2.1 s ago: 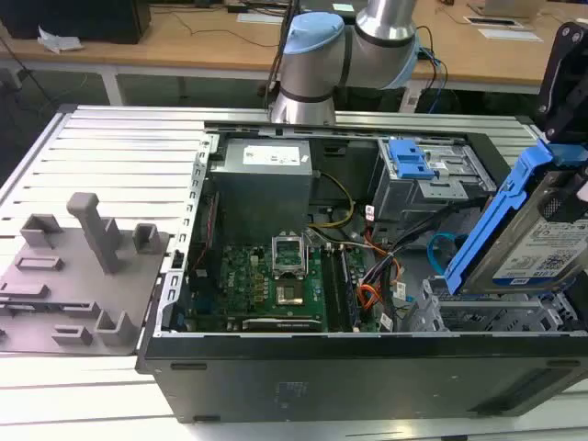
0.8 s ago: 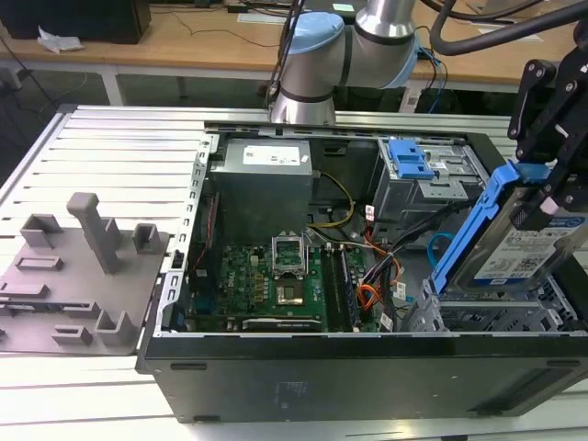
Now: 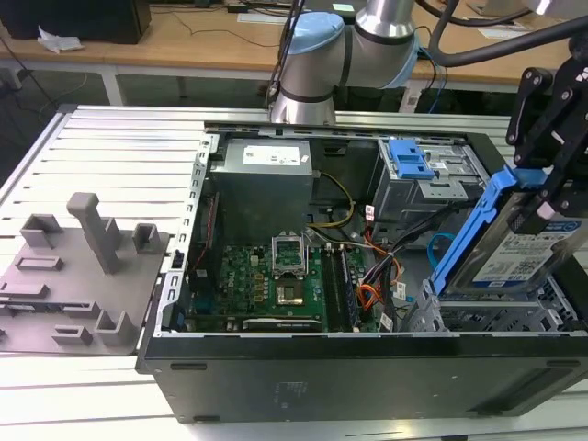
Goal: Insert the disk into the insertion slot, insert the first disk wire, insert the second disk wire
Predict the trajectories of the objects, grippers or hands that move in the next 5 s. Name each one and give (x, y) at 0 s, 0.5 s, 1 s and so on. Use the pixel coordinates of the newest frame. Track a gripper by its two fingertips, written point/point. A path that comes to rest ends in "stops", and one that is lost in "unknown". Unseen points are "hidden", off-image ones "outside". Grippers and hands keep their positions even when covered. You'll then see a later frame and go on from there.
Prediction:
hard disk in blue caddy: (510, 241) (507, 245) (505, 250) (503, 255) (495, 268) (488, 282) (481, 295) (473, 309) (470, 314) stops
gripper: (511, 199)/(526, 221) (512, 200)/(526, 222) (505, 209)/(519, 231) (502, 213)/(515, 235) (499, 218)/(512, 239) (499, 216)/(513, 241) (498, 215)/(514, 242) (502, 224)/(508, 234) (505, 229)/(505, 229) (501, 234)/(501, 235) (494, 243)/(495, 243)

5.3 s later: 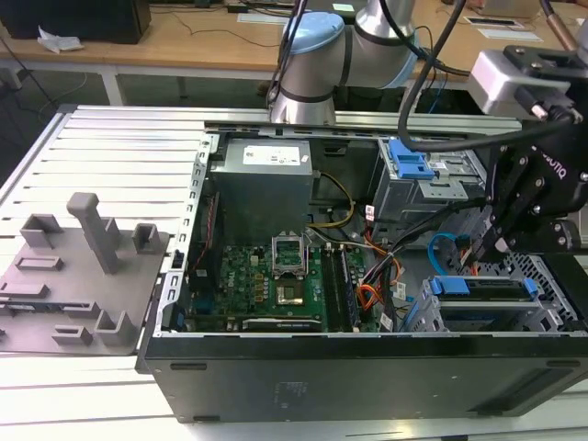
gripper: (490, 249)/(490, 249) (489, 255)/(489, 255) (493, 260)/(494, 261) (494, 260)/(494, 261) (494, 260)/(494, 261) (494, 260)/(494, 261) (491, 250)/(501, 271) (505, 250)/(516, 271) (506, 248)/(518, 269) (512, 240)/(524, 261) (508, 233)/(520, 253)

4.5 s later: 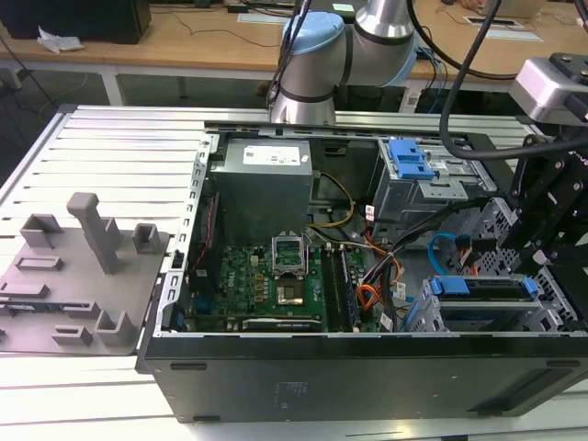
gripper: (512, 240)/(524, 261) (508, 233)/(520, 253) (500, 221)/(511, 240) (493, 211)/(504, 228) (493, 210)/(503, 228) (492, 211)/(502, 229) (491, 213)/(501, 230) (489, 216)/(499, 233) (487, 219)/(497, 237) (484, 223)/(493, 241) (481, 223)/(490, 240)

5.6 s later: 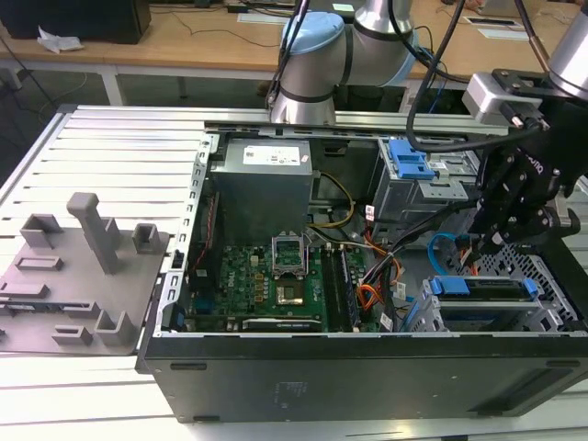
multicoloured power cable with black connector: (474, 254) (473, 253) (472, 253) (472, 254) (474, 257) (475, 259) (478, 262) (481, 265) stops
gripper: (479, 227)/(488, 244) (480, 229)/(486, 242) (482, 233)/(484, 238) (482, 234)/(484, 238) (483, 236)/(486, 241) (488, 244)/(490, 248) (492, 253)/(495, 257) (498, 255)/(500, 260) (503, 263)/(506, 268) stops

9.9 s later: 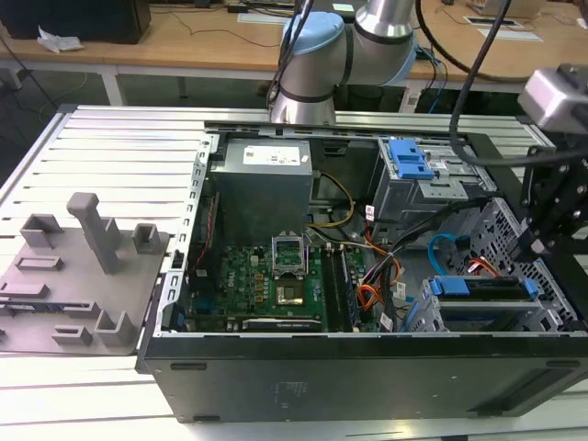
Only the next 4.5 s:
gripper: (520, 248)/(522, 252) (524, 243)/(525, 243) (512, 243)/(512, 244) (512, 243)/(512, 244) (511, 243)/(512, 244) (511, 242)/(512, 245) (507, 236)/(516, 252) (507, 236)/(516, 251) (502, 227)/(510, 243) (494, 216)/(503, 231)

